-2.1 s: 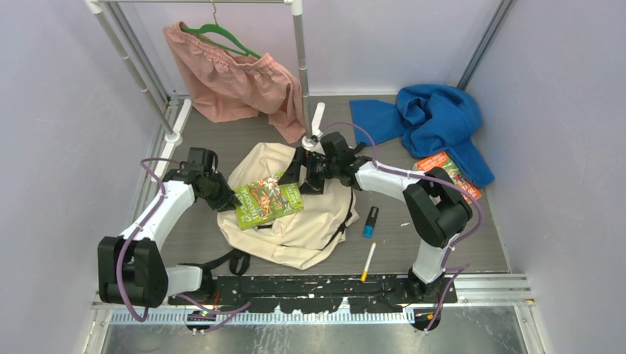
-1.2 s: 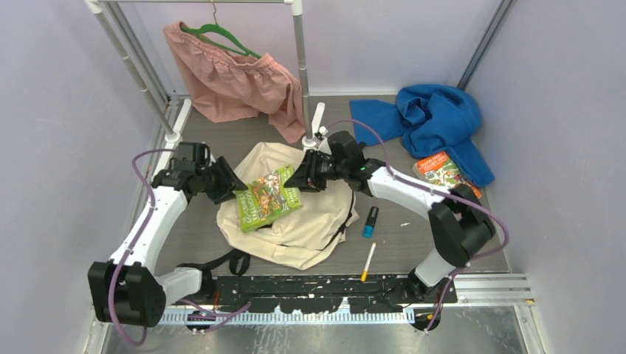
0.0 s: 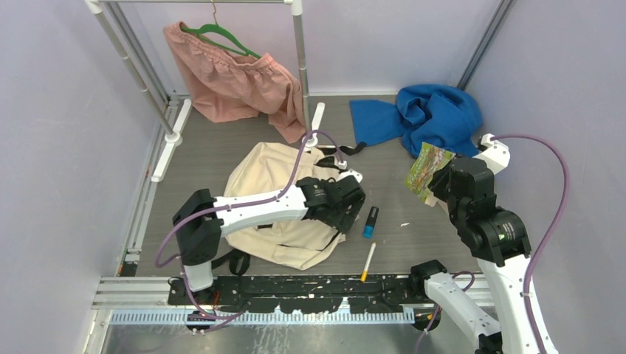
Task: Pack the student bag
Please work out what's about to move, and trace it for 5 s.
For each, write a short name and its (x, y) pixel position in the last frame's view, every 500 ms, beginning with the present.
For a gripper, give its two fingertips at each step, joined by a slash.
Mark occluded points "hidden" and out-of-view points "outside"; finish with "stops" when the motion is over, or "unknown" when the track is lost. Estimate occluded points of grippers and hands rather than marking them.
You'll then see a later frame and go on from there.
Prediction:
green book: (429, 173) (382, 175) (340, 184) (312, 193) (300, 198) (296, 202) (293, 202) (264, 201) (240, 203) hidden hidden
cream backpack: (286, 206) (282, 202) (280, 200) (279, 200) (279, 200) (279, 199) (278, 199) (257, 194) (240, 194) (247, 201) (265, 206)
dark blue Humor book: hidden (301, 201) (301, 201) (301, 201) (301, 201) (301, 201) (300, 201) (276, 201) (255, 204) (266, 207) (287, 209)
robot's left gripper: (322, 213)/(345, 226) (301, 184)/(302, 184) (288, 170)/(289, 170) (289, 168)/(290, 168) (288, 168)/(288, 168) (276, 161)/(276, 161) (272, 159)/(273, 159) (247, 154)/(248, 154) (219, 147)/(220, 146) (255, 168)/(256, 168) (273, 178)/(273, 178)
robot's right gripper: (436, 173)/(444, 177) (407, 174)/(414, 177) (358, 179)/(362, 183) (318, 195)/(323, 197) (285, 184)/(296, 188) (321, 182)/(347, 186) (340, 206)/(363, 210) (313, 201)/(313, 201) (275, 205)/(275, 205) (316, 201)/(334, 200) (403, 162)/(428, 175)

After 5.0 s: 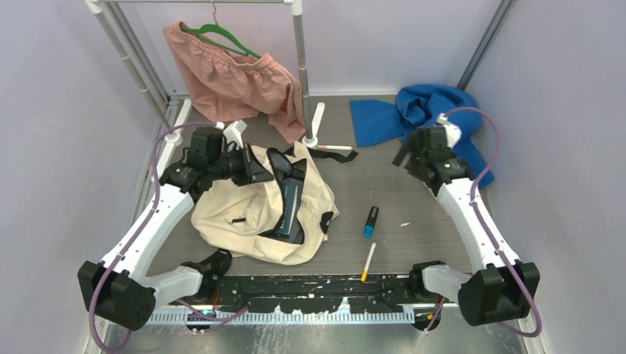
orange book: (448, 181) (451, 184) (451, 184) (449, 185) (445, 188) (442, 189) (439, 190) (430, 189) (397, 178) (384, 173) (383, 173)
robot's left gripper: (272, 177)/(273, 177) (262, 184)/(279, 180) (254, 182)/(273, 179) (247, 182)/(267, 180) (255, 180)/(274, 177) (260, 181)/(278, 178) (260, 181)/(278, 178) (259, 181)/(277, 178) (260, 181)/(277, 178) (269, 184)/(288, 183) (293, 194)/(313, 198)
robot's right gripper: (397, 161)/(423, 174) (414, 179)/(441, 181) (418, 181)/(439, 181) (422, 178)/(422, 178) (392, 173)/(395, 173) (410, 188)/(431, 187) (428, 189)/(432, 189) (412, 183)/(415, 183) (384, 163)/(386, 165) (378, 146)/(392, 162) (394, 154)/(416, 167)

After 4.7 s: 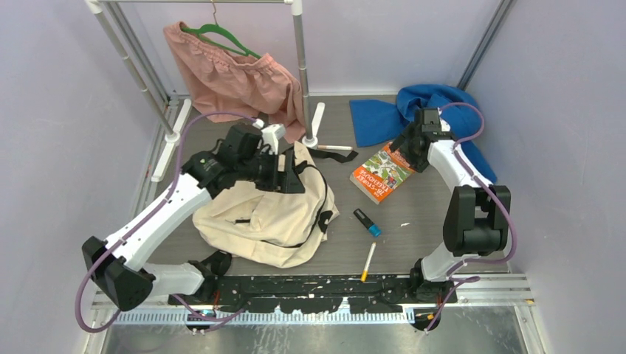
orange book: (383, 173) (383, 173) (383, 173) (383, 174) (379, 180) (373, 185) (365, 177) (375, 179) (381, 181) stops
robot's left gripper: (284, 187)/(304, 189) (295, 194)/(315, 198) (295, 194)/(315, 197) (297, 193)/(317, 197) (299, 196)/(319, 200) (316, 201)/(336, 206) (337, 186)/(359, 189) (337, 188)/(358, 190) (345, 193)/(370, 186) (350, 206)/(371, 190) (359, 201)/(377, 182)
robot's right gripper: (392, 152)/(409, 166) (392, 154)/(415, 165) (392, 157)/(414, 170) (394, 138)/(417, 150) (390, 161)/(411, 176) (384, 183)/(404, 199) (390, 176)/(393, 179) (402, 179)/(402, 180) stops

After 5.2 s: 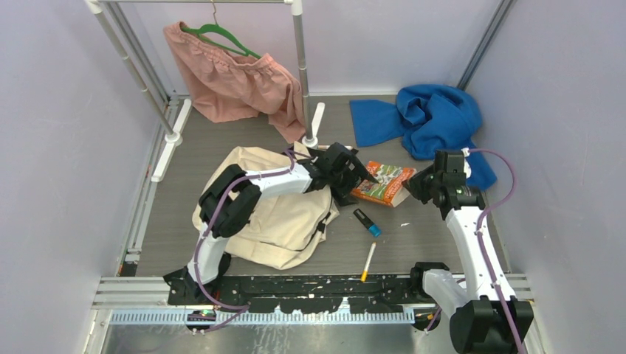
orange book: (382, 183) (381, 184) (380, 191) (380, 170) (381, 146) (381, 138) (380, 132) (378, 135) (390, 152) (403, 169) (411, 177)
robot's left gripper: (358, 201)/(376, 181) (360, 195)/(372, 181) (361, 184)/(365, 181) (373, 153)/(376, 149) (363, 132)/(366, 128) (360, 134)/(363, 130) (360, 130)/(362, 126) (355, 133)/(357, 129) (356, 133)/(358, 129) (329, 163)/(350, 160) (308, 204)/(330, 217)
robot's right gripper: (404, 183)/(404, 183) (396, 187)/(396, 187) (389, 191)/(398, 206) (397, 168)/(415, 191) (396, 157)/(405, 181) (392, 146)/(393, 171) (390, 154)/(388, 178) (394, 139)/(390, 157) (383, 142)/(382, 154) (398, 169)/(401, 175) (410, 183)/(415, 188)

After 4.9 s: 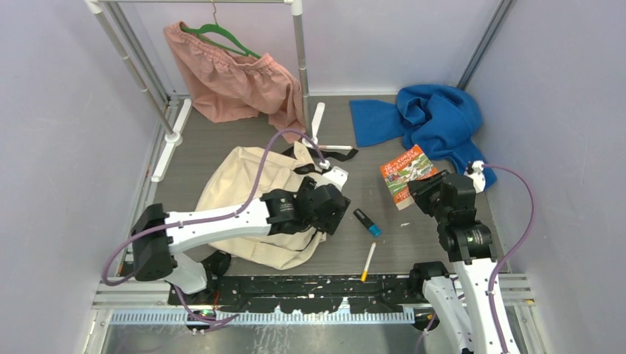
orange book: (411, 177) (403, 176) (364, 180) (315, 192) (298, 198) (281, 205) hidden hidden hidden hidden hidden
robot's left gripper: (310, 204)/(334, 218) (307, 208)/(309, 210) (268, 173)/(269, 173) (272, 176)/(273, 176) (275, 177)/(276, 177) (272, 176)/(273, 176) (268, 174)/(268, 174) (267, 176)/(268, 176) (283, 181)/(283, 181) (297, 195)/(297, 195) (304, 204)/(309, 205)
robot's right gripper: (410, 183)/(415, 189) (409, 183)/(414, 189) (378, 172)/(382, 175) (320, 205)/(324, 206) (288, 201)/(293, 202) (254, 201)/(261, 204) (266, 200)/(289, 206) (298, 202)/(323, 207) (364, 194)/(391, 205) (361, 193)/(388, 205) (353, 192)/(378, 203)

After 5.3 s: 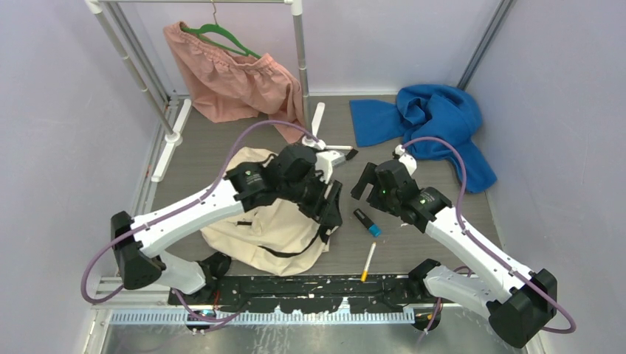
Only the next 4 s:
robot's left gripper: (329, 213)/(341, 221) (255, 204)/(270, 202) (247, 234)/(263, 229) (257, 222)/(271, 219) (265, 211)/(266, 211) (255, 194)/(256, 194) (239, 208)/(240, 208) (232, 218)/(238, 217) (234, 214)/(252, 207)
robot's right gripper: (354, 191)/(379, 202) (350, 193)/(375, 201) (314, 214)/(336, 209) (324, 217)/(324, 217) (323, 207)/(323, 207) (320, 205)/(324, 204) (321, 225)/(333, 222) (314, 173)/(329, 175) (317, 195)/(318, 195)

